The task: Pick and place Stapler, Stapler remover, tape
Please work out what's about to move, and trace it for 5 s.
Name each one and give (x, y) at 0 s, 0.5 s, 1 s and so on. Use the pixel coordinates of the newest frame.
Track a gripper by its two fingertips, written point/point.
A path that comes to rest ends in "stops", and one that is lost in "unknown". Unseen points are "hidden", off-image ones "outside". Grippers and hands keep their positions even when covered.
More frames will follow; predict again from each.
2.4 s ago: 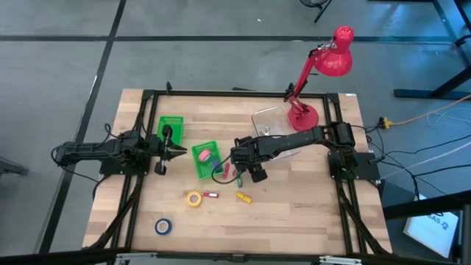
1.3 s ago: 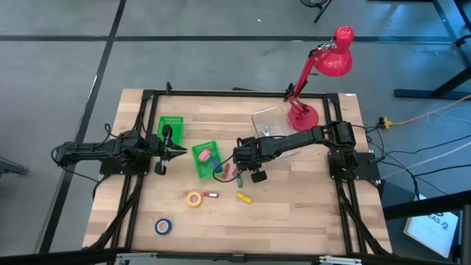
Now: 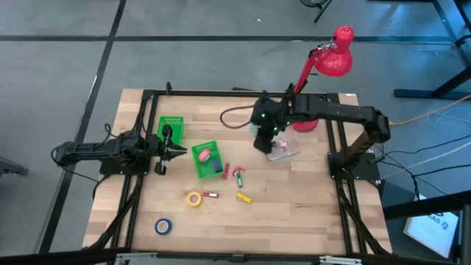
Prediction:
mint green mini stapler: (255, 130) hidden (273, 136) hidden hidden (276, 137) stops
robot's right gripper: (257, 137)/(257, 135) (273, 129)/(273, 128) (276, 141)/(277, 138) (274, 141)/(276, 137) (265, 145)/(266, 141) (259, 173)/(261, 162) (247, 200)/(246, 187) (228, 208)/(223, 196) (258, 196)/(253, 184) (283, 176)/(280, 163) (292, 156)/(292, 144)

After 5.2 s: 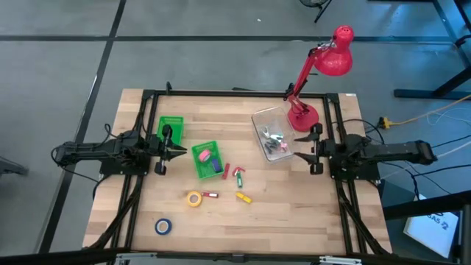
robot's left gripper: (187, 151)/(187, 153) (187, 150)/(187, 153) (187, 150)/(187, 152) (187, 150)/(187, 152) (187, 150)/(186, 152) (187, 154)/(186, 156) (192, 168)/(189, 175) (191, 205)/(186, 212) (196, 204)/(192, 211) (195, 203)/(192, 209) (192, 199)/(190, 205)

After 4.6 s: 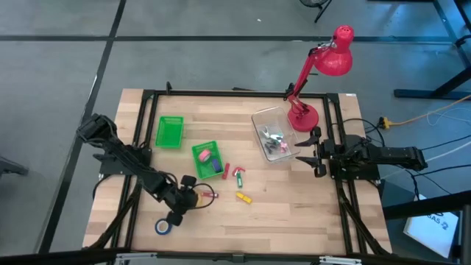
yellow tape roll: (194, 199) (193, 199) hidden (203, 186) (211, 174) (210, 165) (209, 161) (209, 163) stops
robot's left gripper: (194, 201)/(192, 207) (192, 200)/(190, 206) (190, 205)/(190, 207) (200, 202)/(200, 203) (212, 180)/(212, 182) (211, 170)/(211, 171) (210, 162)/(210, 165) (211, 164)/(210, 170) (208, 167)/(206, 175) (208, 160)/(205, 169) (206, 161)/(202, 171)

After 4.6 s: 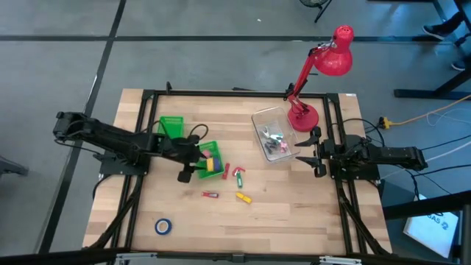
blue tape roll: (163, 227) (163, 227) (163, 227) (163, 227) hidden hidden (170, 210) (170, 211) hidden hidden (208, 188)
robot's left gripper: (208, 159)/(205, 168) (204, 166)/(200, 176) (179, 210)/(175, 219) (159, 231)/(159, 238) (162, 235)/(161, 241) (168, 230)/(167, 234) (166, 225)/(166, 225) (170, 215)/(168, 221) (175, 211)/(173, 219) (185, 213)/(185, 215) (206, 201)/(206, 202)

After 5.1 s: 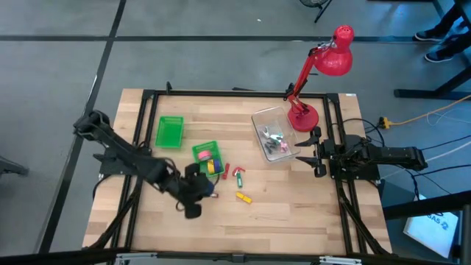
blue tape roll: (208, 188) hidden hidden hidden hidden hidden (202, 155) stops
robot's left gripper: (209, 194)/(209, 195) (219, 165)/(220, 166) (214, 157)/(214, 158) (214, 159)/(214, 161) (208, 158)/(209, 164) (209, 140)/(210, 150) (232, 129)/(233, 139) (240, 125)/(239, 136) (236, 167)/(231, 177) (210, 192)/(205, 201) (213, 190)/(209, 199)

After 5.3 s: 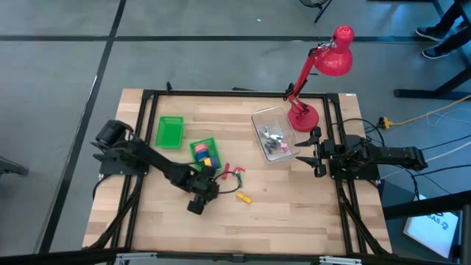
red and silver staple remover: hidden hidden (208, 197) (198, 163) hidden hidden (166, 135) (171, 139) (171, 139) (171, 139) hidden
robot's left gripper: (213, 190)/(210, 198) (214, 195)/(213, 199) (211, 200)/(210, 203) (203, 163)/(204, 166) (182, 133)/(183, 135) (171, 137)/(173, 138) (167, 129)/(170, 131) (169, 125)/(174, 129) (192, 122)/(197, 128) (226, 128)/(228, 138) (252, 144)/(250, 154)

